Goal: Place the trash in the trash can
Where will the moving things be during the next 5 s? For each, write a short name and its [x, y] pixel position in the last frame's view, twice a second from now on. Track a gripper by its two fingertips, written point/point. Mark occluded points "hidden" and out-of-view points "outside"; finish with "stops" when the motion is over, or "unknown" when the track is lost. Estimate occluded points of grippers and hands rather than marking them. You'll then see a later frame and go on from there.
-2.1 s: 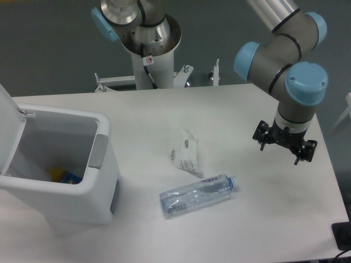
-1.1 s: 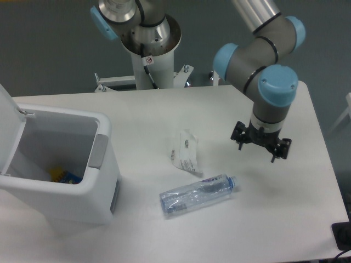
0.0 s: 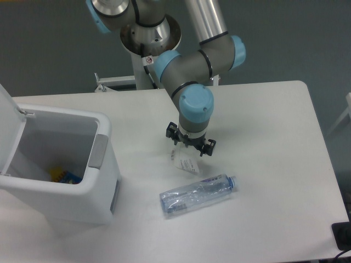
white plastic wrapper: [186, 152] [189, 157] [192, 162] [193, 160] [184, 156] [160, 151] [108, 139] [69, 137] [72, 165] [70, 167] [70, 167]
gripper: [200, 153]/[177, 142] [189, 149]/[189, 149] [193, 149]/[193, 149] [188, 147]/[188, 147] [181, 144]/[181, 144] [161, 137]/[161, 137] [110, 120]/[110, 120] [64, 124]/[55, 118] [77, 136]/[46, 116] [135, 153]/[94, 137] [213, 171]/[173, 161]

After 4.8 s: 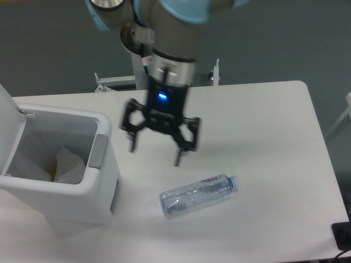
clear plastic bottle: [197, 195] [197, 195] [197, 195] [197, 195] [197, 195] [197, 195] [197, 195] [197, 195] [197, 191] [197, 185] [209, 191]
gripper: [180, 165]/[140, 153] [218, 183]/[181, 172] [220, 201]/[187, 188] [205, 206]/[176, 191] [190, 213]/[163, 195] [182, 220]/[159, 200] [175, 219]/[153, 198] [178, 212]/[158, 189] [181, 210]/[165, 193] [182, 211]/[170, 198] [200, 217]/[186, 205]

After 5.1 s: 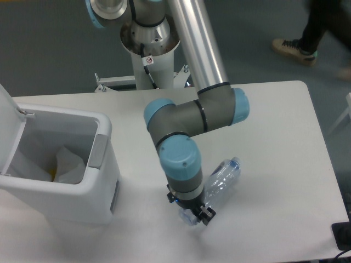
clear plastic bottle: [211, 191] [197, 187] [183, 183] [150, 155] [81, 132] [54, 141] [61, 168] [66, 174] [71, 179] stops
gripper: [201, 218]/[187, 206] [201, 227]/[184, 214] [197, 215]/[175, 201] [151, 169]/[126, 145] [69, 134]/[49, 109] [15, 136]/[1, 109] [31, 153]/[13, 113] [70, 162]/[47, 124] [193, 174]/[158, 146] [262, 171]/[223, 157] [297, 159]/[259, 151]

